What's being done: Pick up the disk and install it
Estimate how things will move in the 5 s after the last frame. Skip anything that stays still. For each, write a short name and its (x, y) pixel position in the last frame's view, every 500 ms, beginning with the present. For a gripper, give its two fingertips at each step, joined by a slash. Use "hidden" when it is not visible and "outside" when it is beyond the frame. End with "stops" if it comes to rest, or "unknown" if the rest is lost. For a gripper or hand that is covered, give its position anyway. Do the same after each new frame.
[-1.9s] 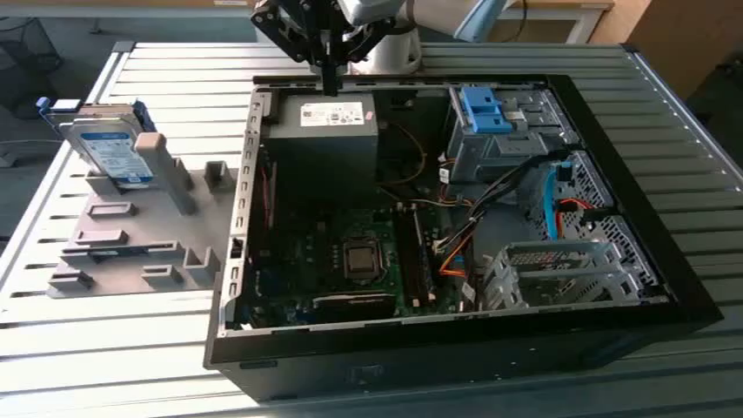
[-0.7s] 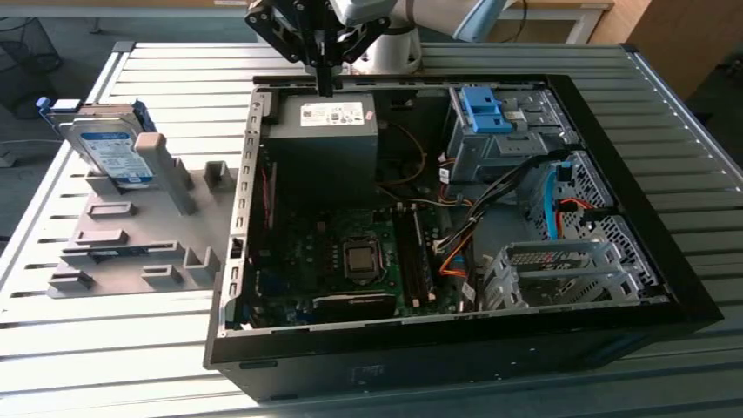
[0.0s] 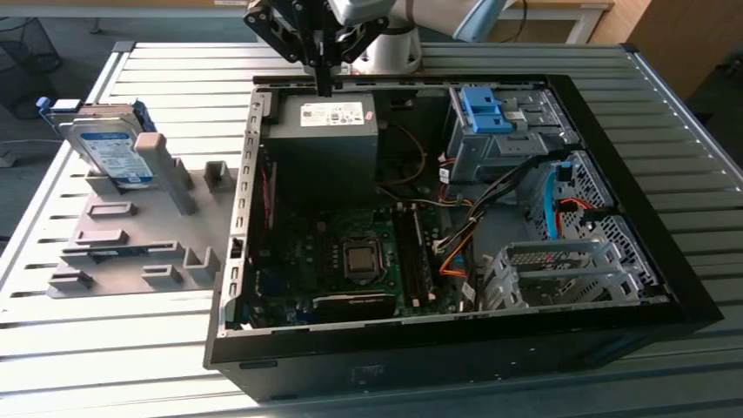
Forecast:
gripper: (332, 93)/(332, 93) (331, 93)/(331, 93) (330, 93)/(329, 93) (328, 93)/(328, 93) (321, 94)/(320, 94) stops

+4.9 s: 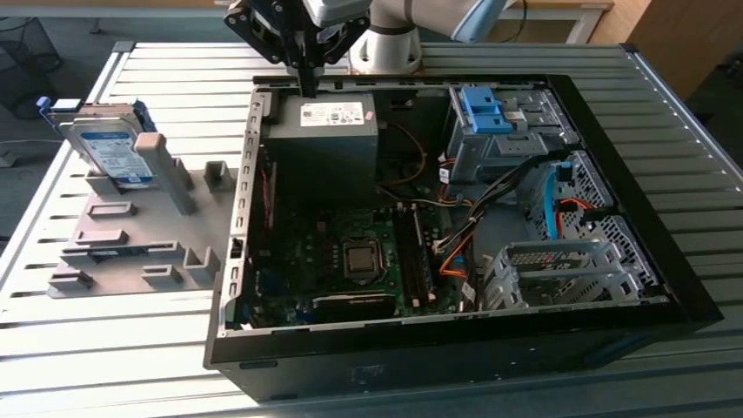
gripper: (317, 94)/(317, 94) (316, 94)/(316, 94) (315, 94)/(314, 94) (314, 94)/(314, 94) (310, 95)/(310, 95) (307, 95)/(307, 95) (304, 96)/(304, 96) stops

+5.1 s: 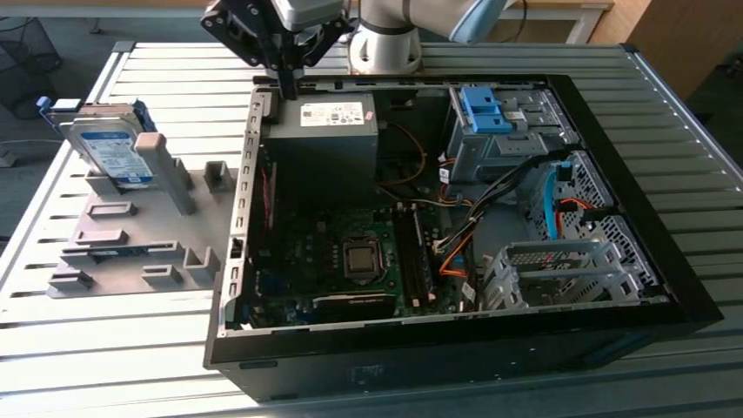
gripper: (299, 96)/(298, 96) (297, 96)/(297, 96) (293, 97)/(293, 97) (289, 97)/(288, 97) (286, 97)/(285, 97) (283, 97)/(283, 97) (281, 97)/(281, 97) (278, 97)/(278, 97) stops

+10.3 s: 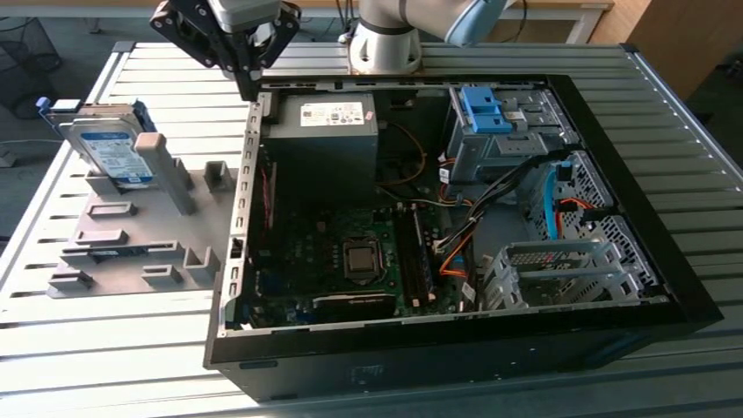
gripper: (260, 98)/(260, 98) (259, 98)/(259, 98) (258, 98)/(257, 98) (256, 98)/(255, 98) (253, 98)/(252, 98) (250, 98)/(249, 98) (247, 98)/(247, 98) (245, 98)/(244, 98) (243, 98)/(242, 98) stops

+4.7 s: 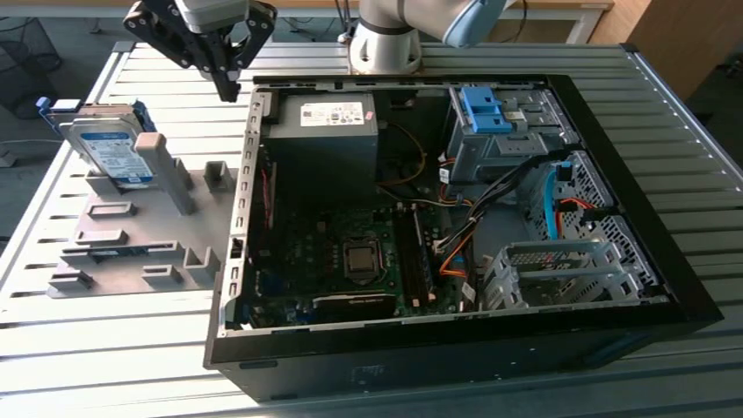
gripper: (240, 98)/(239, 98) (237, 98)/(236, 98) (235, 98)/(234, 98) (233, 99)/(232, 99) (230, 99)/(229, 99) (226, 99)/(226, 99) (221, 99)/(220, 99) (213, 99)/(212, 99) (209, 96)/(209, 96) (207, 92)/(206, 92) (200, 92)/(200, 92)

